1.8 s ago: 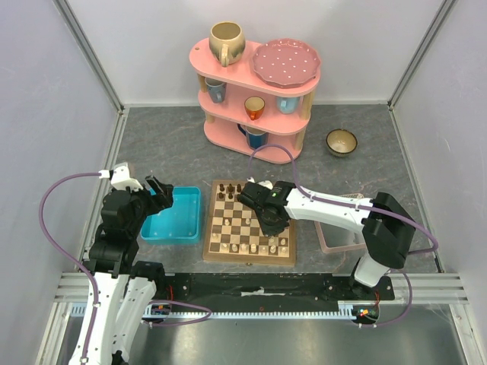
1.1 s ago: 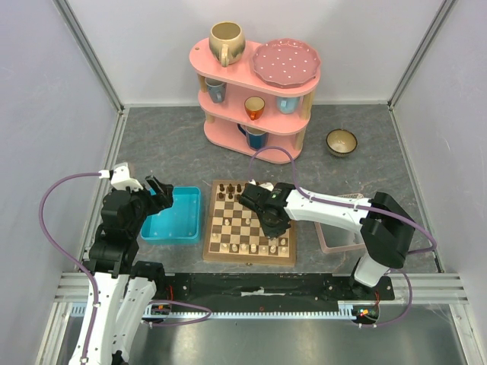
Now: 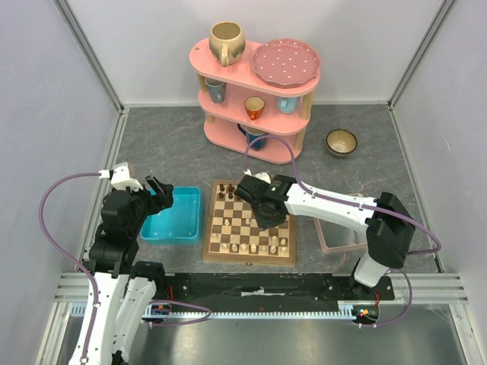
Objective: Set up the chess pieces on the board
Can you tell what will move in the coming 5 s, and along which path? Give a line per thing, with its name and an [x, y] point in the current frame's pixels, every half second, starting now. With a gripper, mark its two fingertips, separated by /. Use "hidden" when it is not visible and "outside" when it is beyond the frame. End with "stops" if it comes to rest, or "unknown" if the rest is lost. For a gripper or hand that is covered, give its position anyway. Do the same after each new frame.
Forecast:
white chess pawn: [248, 221] [248, 221] [248, 221] [248, 221] [248, 221] [254, 225] [261, 234] [263, 238] stops
robot's right gripper: [265, 228]/[271, 226] [252, 221]/[259, 219] [246, 220]/[253, 218] [245, 217]/[251, 215] [247, 219]/[250, 218] [252, 220]/[253, 220] [262, 232]/[262, 232] [264, 235]/[264, 235] [264, 236]/[264, 236] [263, 237]/[265, 236] [258, 232]/[263, 230]

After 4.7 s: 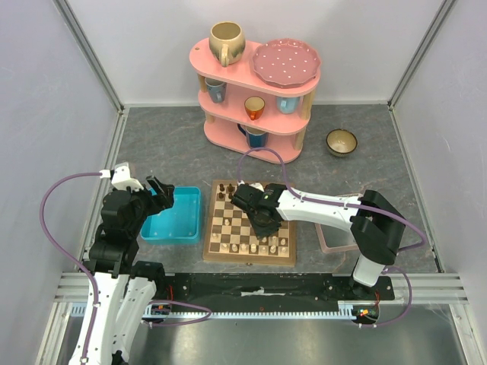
white chess pawn: [227, 222] [227, 222] [227, 222] [227, 222] [227, 222] [227, 222] [230, 224] [245, 231] [249, 234] [252, 237] [254, 240]
robot's right gripper: [262, 237]/[266, 235] [245, 221]/[251, 219] [229, 219]/[237, 216] [222, 220]/[231, 217] [223, 221]/[229, 219] [225, 220]/[227, 220] [228, 220]/[228, 220] [245, 227]/[245, 226] [251, 234]/[252, 234] stops

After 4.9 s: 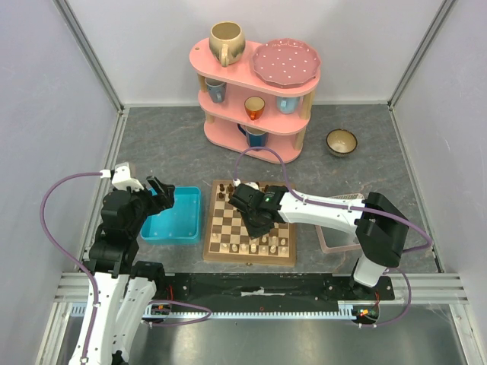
robot's right gripper: [253, 236]/[254, 236] [251, 237]/[256, 235] [251, 237]/[256, 236] [254, 237]/[258, 235] [245, 228]/[252, 225] [219, 225]/[227, 221] [221, 227]/[229, 223] [316, 199]/[325, 201] [326, 209]/[333, 211] [327, 214]/[333, 217] [325, 213]/[330, 214]

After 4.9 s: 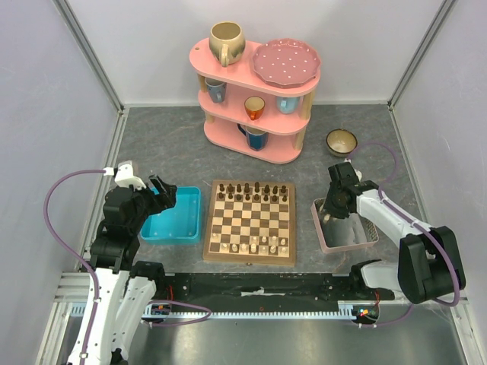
white chess pawn: [326, 218] [326, 220] [330, 202] [274, 210] [245, 227] [243, 235] [244, 237] stops
robot's right gripper: [325, 213]/[330, 214] [328, 215]/[329, 215] [330, 195]/[330, 195] [272, 206]/[272, 206] [246, 221]/[246, 221] [244, 230]/[245, 230] [243, 233]/[244, 233] stops

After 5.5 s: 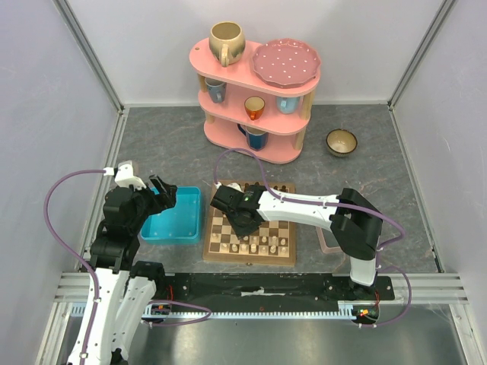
robot's right gripper: [242, 236]/[246, 234] [240, 236]/[245, 233] [238, 235]/[244, 232] [238, 235]/[245, 232] [241, 235]/[247, 232] [243, 235]/[249, 232] [243, 235]/[249, 232] [244, 214]/[251, 211] [322, 202]/[328, 204] [329, 207]/[334, 209] [329, 207]/[334, 209]

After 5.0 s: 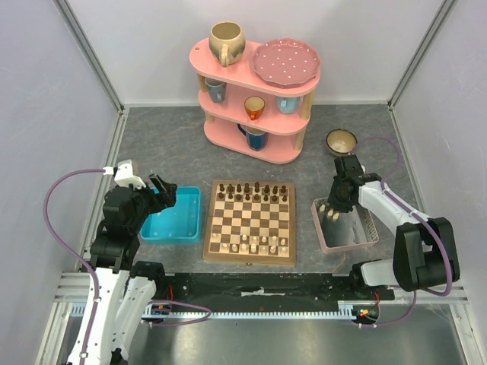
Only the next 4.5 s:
white chess pawn: [330, 213] [331, 213] [334, 206] [278, 214] [241, 226] [234, 238] stops
robot's right gripper: [329, 207]/[334, 209] [331, 209]/[332, 210] [339, 201]/[340, 201] [284, 192]/[285, 191] [236, 226]/[237, 225] [234, 233]/[235, 233] [233, 234]/[234, 234] [234, 235]/[234, 235] [233, 236]/[235, 234] [233, 231]/[237, 229]

